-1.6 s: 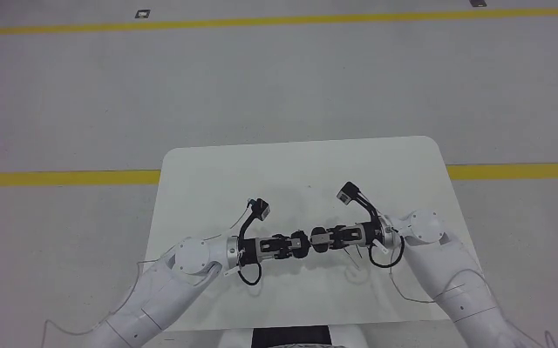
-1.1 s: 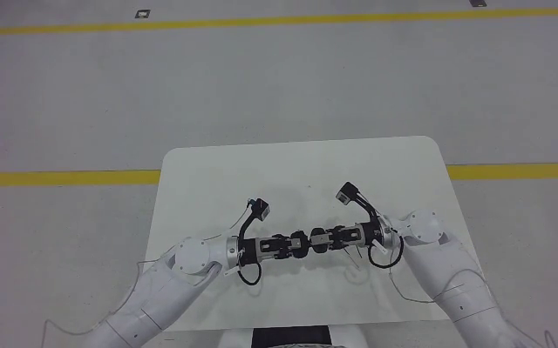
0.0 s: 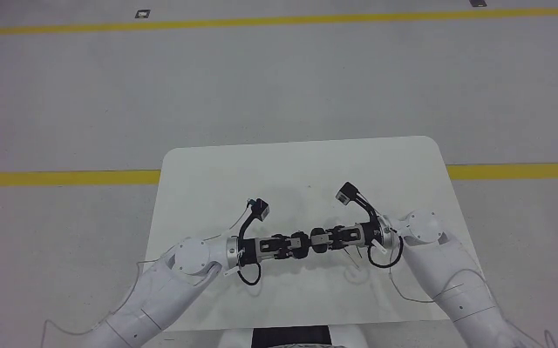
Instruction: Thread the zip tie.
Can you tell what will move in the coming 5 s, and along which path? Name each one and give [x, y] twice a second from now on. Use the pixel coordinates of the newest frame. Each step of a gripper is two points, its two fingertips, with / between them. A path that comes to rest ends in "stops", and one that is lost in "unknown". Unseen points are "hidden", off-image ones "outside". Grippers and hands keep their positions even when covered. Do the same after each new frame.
left gripper: [308, 243]/[307, 244] [308, 243]/[307, 243] [308, 243]/[308, 243] [308, 243]/[307, 243] [306, 242]/[305, 242] [307, 245]/[306, 244] [306, 247]/[305, 247] [296, 242]/[296, 241] stops
right gripper: [310, 240]/[310, 242] [310, 240]/[310, 242] [310, 239]/[310, 241] [310, 239]/[310, 241] [313, 238]/[313, 241] [325, 230]/[322, 236] [329, 233]/[329, 235] [329, 249]/[344, 233] [332, 249]/[347, 235] [334, 249]/[349, 238] [334, 250]/[348, 242]

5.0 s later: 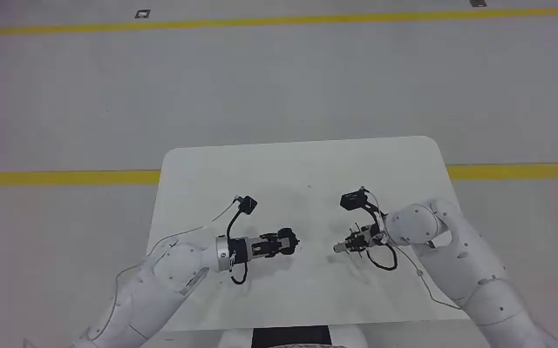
right gripper: [334, 250]/[348, 242] [332, 255]/[342, 248] [332, 264]/[344, 258] [332, 274]/[346, 269] [332, 275]/[346, 270] [333, 276]/[346, 270] [341, 264]/[356, 260] [344, 260]/[360, 257] [342, 259]/[357, 256] [339, 256]/[355, 252] [336, 250]/[352, 248]

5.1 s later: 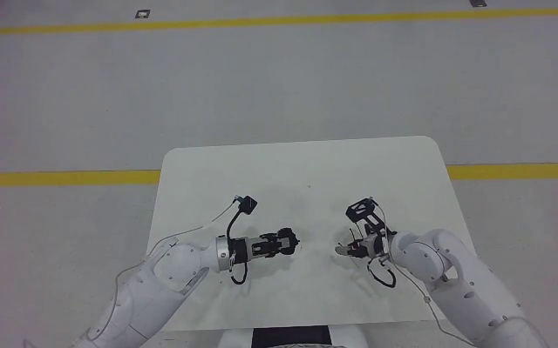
black zip tie: [356, 243] [356, 243] [356, 243] [356, 243] [356, 243] [357, 241] [358, 231] [356, 228] [345, 223] [335, 217] [331, 214]
right gripper: [336, 249]/[351, 247] [342, 246]/[354, 245] [349, 244]/[356, 242] [352, 244]/[357, 242] [353, 244]/[357, 243] [355, 243]/[357, 241] [356, 232]/[359, 229] [354, 230]/[357, 226] [342, 225]/[346, 221] [332, 219]/[336, 216] [327, 216]/[331, 213]

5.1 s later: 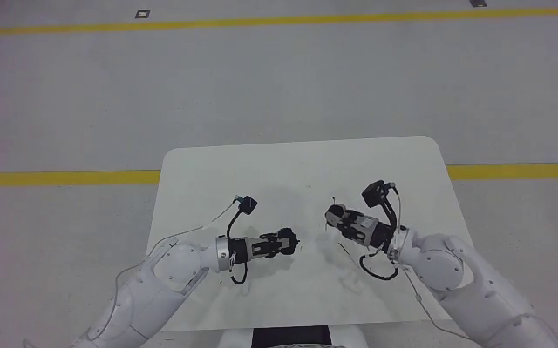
black zip tie: [330, 213] [330, 207] [327, 214] [326, 217] [326, 221] [326, 227] [323, 233] [320, 239] [317, 244] stops
right gripper: [326, 216]/[330, 212] [327, 209]/[331, 205] [323, 215]/[328, 212] [322, 218]/[327, 215] [322, 221]/[326, 218] [321, 228]/[325, 225] [318, 234]/[322, 231] [315, 241]/[317, 238] [311, 246]/[313, 243] stops

